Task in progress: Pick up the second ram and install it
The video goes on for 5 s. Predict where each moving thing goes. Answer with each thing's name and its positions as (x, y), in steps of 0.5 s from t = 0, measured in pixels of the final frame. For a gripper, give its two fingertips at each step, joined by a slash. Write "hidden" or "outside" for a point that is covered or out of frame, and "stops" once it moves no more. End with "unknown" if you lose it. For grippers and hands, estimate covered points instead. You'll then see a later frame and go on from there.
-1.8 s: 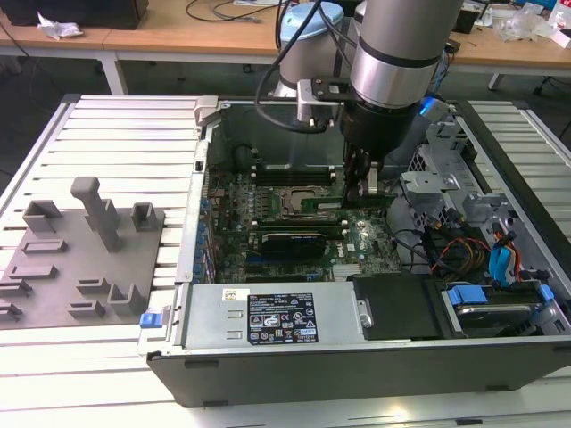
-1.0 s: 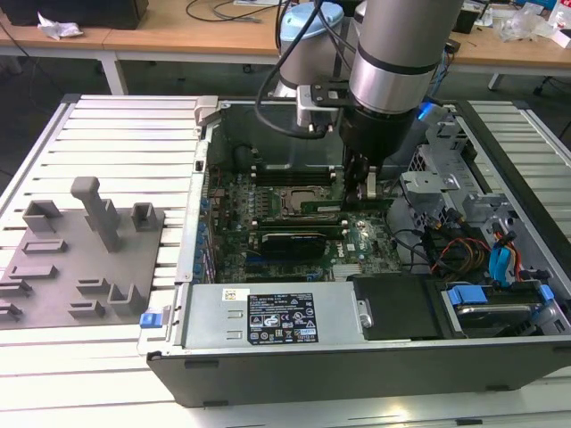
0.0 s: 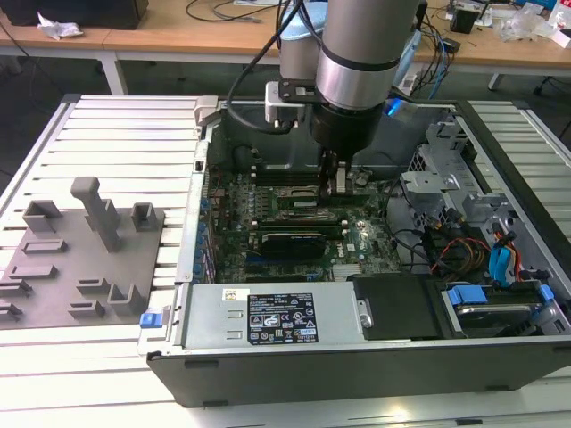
green RAM stick: (321, 202) (314, 202) (308, 204) (305, 206) (303, 208) (301, 213) (301, 216) stops
black robot gripper: (330, 201)/(329, 196) (321, 200)/(320, 196) (314, 203)/(314, 198) (310, 205)/(310, 201) (307, 207)/(307, 203) (306, 212)/(306, 208) (305, 215)/(305, 211) (305, 217)/(305, 213) stops

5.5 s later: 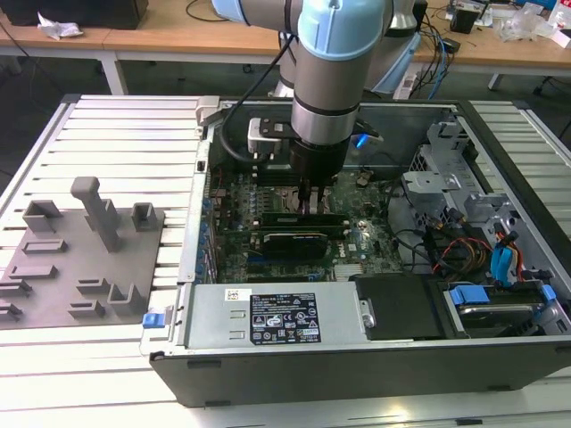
black robot gripper: (310, 218)/(310, 214) (310, 220)/(310, 215) (310, 216)/(310, 209) (311, 210)/(311, 198) (311, 205)/(311, 193) (311, 203)/(311, 192) (318, 206)/(317, 194) (330, 211)/(329, 199) (337, 216)/(336, 205) (335, 217)/(334, 207) (317, 216)/(317, 205)

